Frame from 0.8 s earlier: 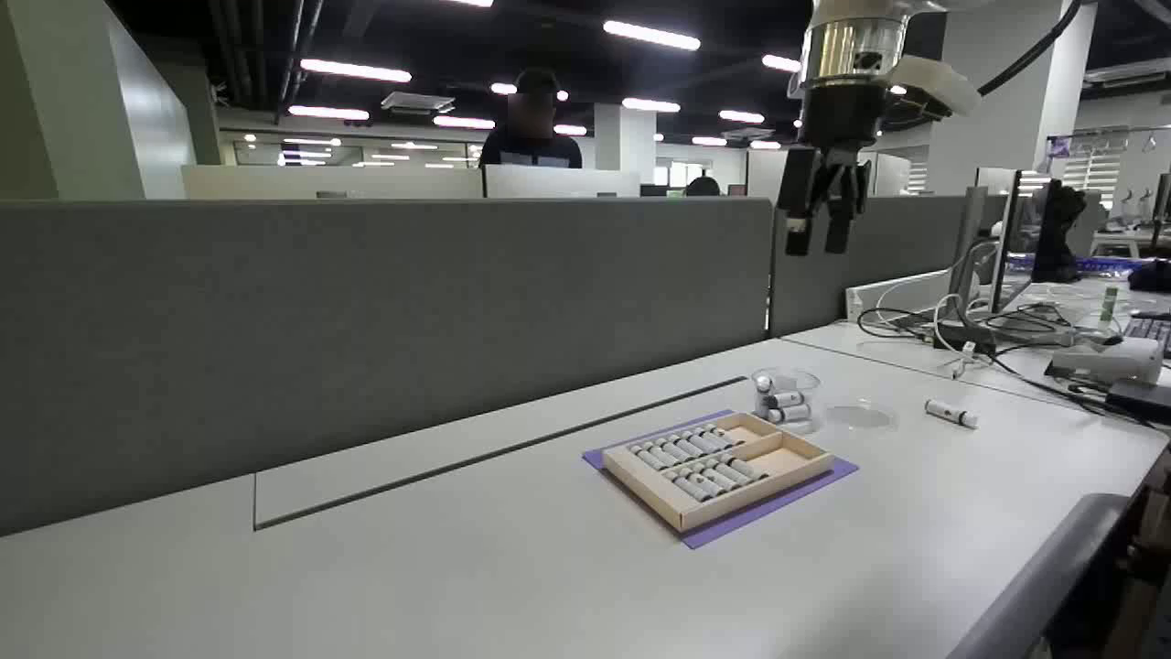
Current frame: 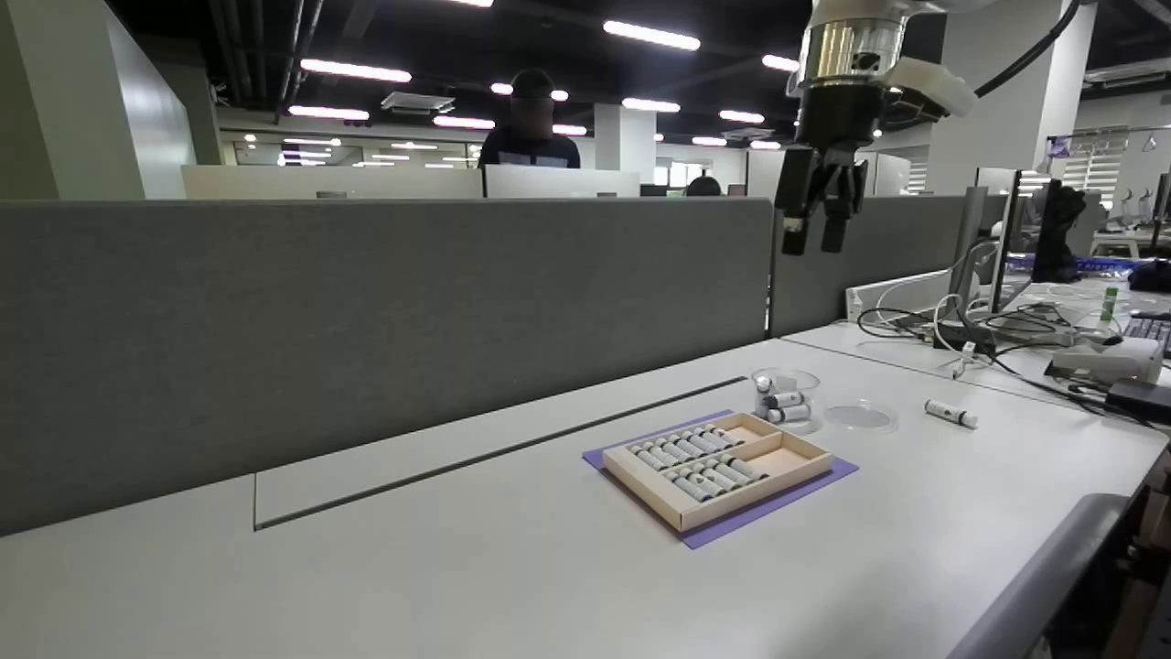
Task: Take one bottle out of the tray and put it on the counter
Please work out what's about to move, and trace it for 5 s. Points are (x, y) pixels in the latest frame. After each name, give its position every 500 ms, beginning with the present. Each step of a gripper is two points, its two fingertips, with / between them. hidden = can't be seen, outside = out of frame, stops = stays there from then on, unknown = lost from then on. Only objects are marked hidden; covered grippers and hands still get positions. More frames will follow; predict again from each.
gripper: (827, 250)/(793, 253) (778, 276)/(745, 281) (764, 339)/(733, 349) (771, 378)/(741, 391) (784, 393)/(754, 407) (781, 397)/(752, 412) (787, 423)/(757, 440) (786, 437)/(757, 456) (783, 445)/(756, 466) (776, 447)/(750, 468) (771, 453)/(745, 475)

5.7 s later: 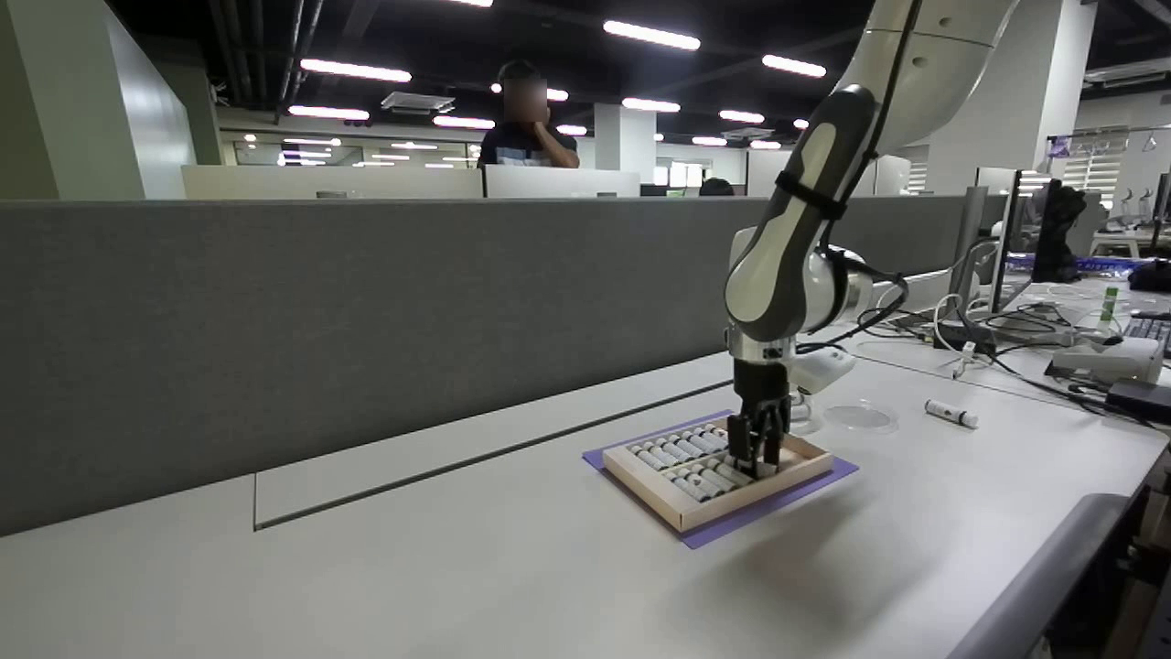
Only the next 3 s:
small white bottle: (756, 469) (766, 460) (781, 434) (833, 402) (894, 397) (918, 400) (931, 406)
gripper: (769, 463)/(750, 479) (765, 464)/(759, 468) (771, 434)/(764, 438) (824, 402)/(816, 404) (889, 396)/(881, 398) (908, 397)/(901, 399) (926, 402)/(918, 403)

